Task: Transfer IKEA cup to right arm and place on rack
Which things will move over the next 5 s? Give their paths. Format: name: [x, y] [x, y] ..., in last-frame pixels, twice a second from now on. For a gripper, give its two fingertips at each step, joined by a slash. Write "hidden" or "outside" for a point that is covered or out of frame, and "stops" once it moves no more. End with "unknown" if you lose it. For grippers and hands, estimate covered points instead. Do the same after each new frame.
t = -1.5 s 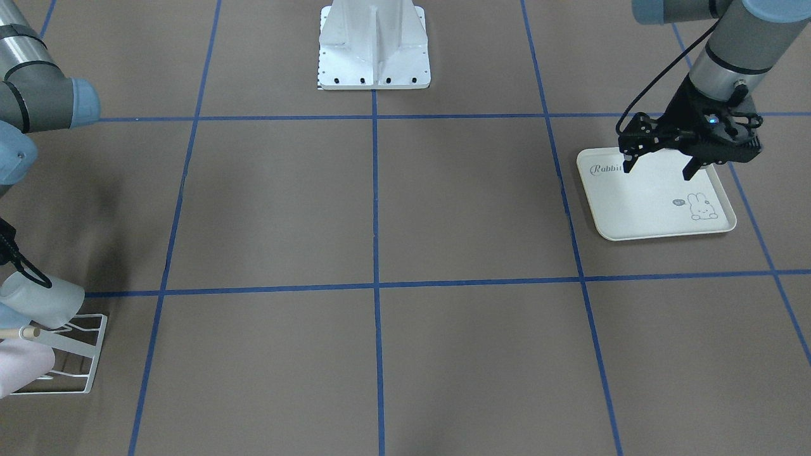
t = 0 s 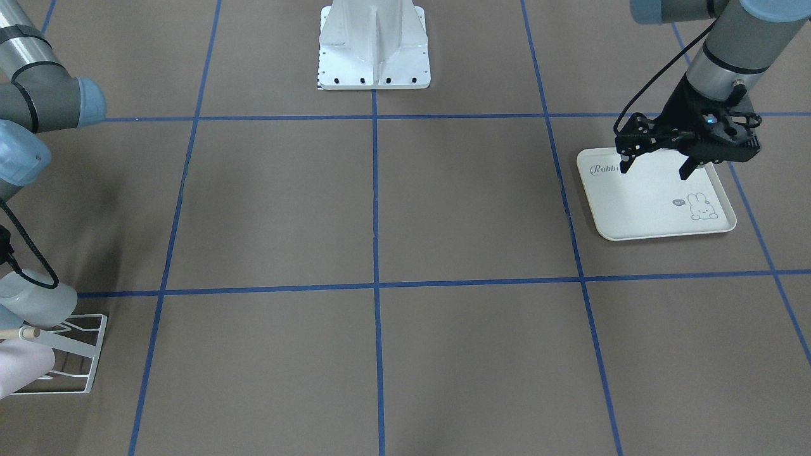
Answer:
robot's left gripper: [679, 177]/[624, 170] [679, 176]/[624, 169] [679, 176]/[624, 169] [678, 175]/[624, 169] [678, 175]/[624, 169] [679, 172]/[624, 165] [713, 163]/[656, 153] [805, 153]/[742, 143] outside/[797, 137] outside outside

